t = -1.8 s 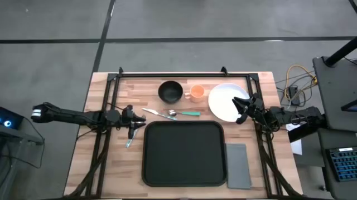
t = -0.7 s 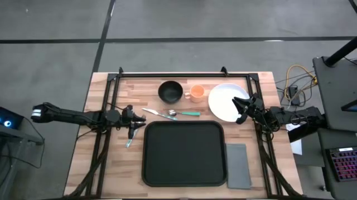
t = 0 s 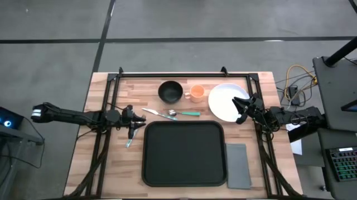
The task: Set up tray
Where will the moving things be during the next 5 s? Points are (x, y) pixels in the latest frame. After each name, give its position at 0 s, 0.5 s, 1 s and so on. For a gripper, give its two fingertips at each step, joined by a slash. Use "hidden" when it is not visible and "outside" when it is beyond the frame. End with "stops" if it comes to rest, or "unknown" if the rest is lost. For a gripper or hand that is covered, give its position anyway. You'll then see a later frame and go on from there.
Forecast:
robot's left gripper: (146, 121)/(146, 124) (146, 121)/(146, 124) (146, 120)/(146, 123) (145, 106)/(147, 109) (150, 105)/(152, 108) (152, 99)/(154, 102) stops
robot's right gripper: (232, 99)/(234, 97) (232, 99)/(234, 97) (232, 99)/(233, 98) (238, 89)/(239, 87) (218, 73)/(223, 69) (205, 77)/(211, 74) (204, 84)/(209, 82) (199, 88)/(205, 87) (199, 89)/(204, 88) (199, 89)/(201, 88) (203, 87)/(203, 87)

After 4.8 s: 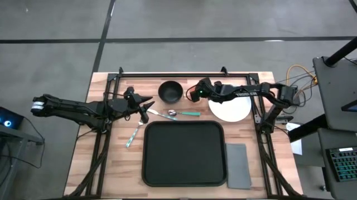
orange mug: (196, 94) (193, 102) (189, 105) (187, 104) (184, 102) (181, 99) (179, 96) (178, 98) (178, 100) (173, 107) (163, 120)
robot's left gripper: (153, 97)/(154, 100) (159, 103)/(161, 107) (171, 109)/(171, 114) (172, 106)/(174, 114) (175, 104)/(177, 112) (171, 98)/(175, 106) (169, 96)/(174, 103) (171, 98)/(172, 100) (171, 99)/(172, 100) (166, 115)/(166, 116) (154, 122)/(154, 123)
robot's right gripper: (201, 88)/(201, 88) (199, 95)/(199, 95) (193, 99)/(193, 99) (189, 96)/(190, 96) (189, 95)/(189, 95) (186, 91)/(186, 91) (185, 89)/(185, 89) (184, 89)/(184, 89) (184, 89)/(185, 88) (195, 84)/(198, 81) (197, 92)/(200, 87)

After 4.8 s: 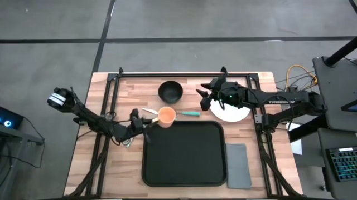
orange mug: (166, 117) (158, 124) (158, 127) (158, 129) stops
robot's left gripper: (158, 120)/(158, 121) (150, 127)/(151, 127) (149, 130)/(149, 130) (153, 133)/(153, 134) (152, 134)/(153, 137) (144, 123)/(146, 126) (139, 116)/(141, 119) stops
robot's right gripper: (197, 90)/(200, 85) (196, 93)/(200, 89) (196, 95)/(200, 90) (196, 95)/(200, 90) (195, 97)/(199, 92) (200, 101)/(204, 96) (227, 96)/(233, 94) (241, 98)/(247, 98) (244, 99)/(250, 99) (247, 100)/(253, 101) (240, 101)/(246, 102)

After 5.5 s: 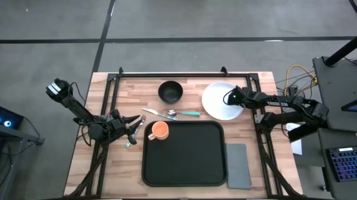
white plate: (223, 101) (220, 99) (217, 98) (216, 98) (206, 121) (196, 143) (187, 151) (183, 153) stops
robot's right gripper: (239, 101)/(243, 101) (239, 99)/(239, 99) (232, 96)/(232, 96) (240, 90)/(240, 90) (225, 115)/(225, 114) (210, 128)/(211, 128) (199, 136)/(199, 136) (194, 133)/(194, 133) (194, 132)/(194, 132) (194, 132)/(195, 130) (188, 99)/(192, 97)

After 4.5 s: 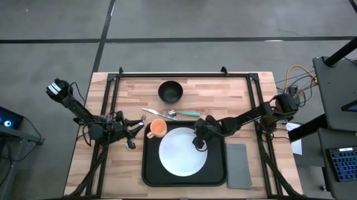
black bowl: (170, 92) (170, 92) (170, 92) (170, 92) (170, 92) (175, 93) (182, 95) (182, 131) (181, 150) stops
robot's right gripper: (194, 132)/(195, 130) (188, 99)/(192, 97) (181, 86)/(187, 83) (175, 86)/(182, 83) (178, 87)/(184, 84) (182, 87)/(182, 86) (189, 87)/(189, 87) (192, 126)/(192, 126) (182, 138)/(182, 138) (184, 136)/(184, 136) (184, 137)/(185, 136)

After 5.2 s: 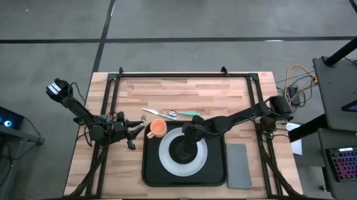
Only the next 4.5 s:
robot's right gripper: (185, 136)/(185, 134) (206, 131)/(208, 128) (208, 136)/(210, 133) (202, 140)/(204, 137) (209, 131)/(212, 128) (215, 139)/(217, 133) (224, 143)/(225, 136) (234, 143)/(234, 137) (235, 149)/(235, 142) (234, 149)/(234, 143)

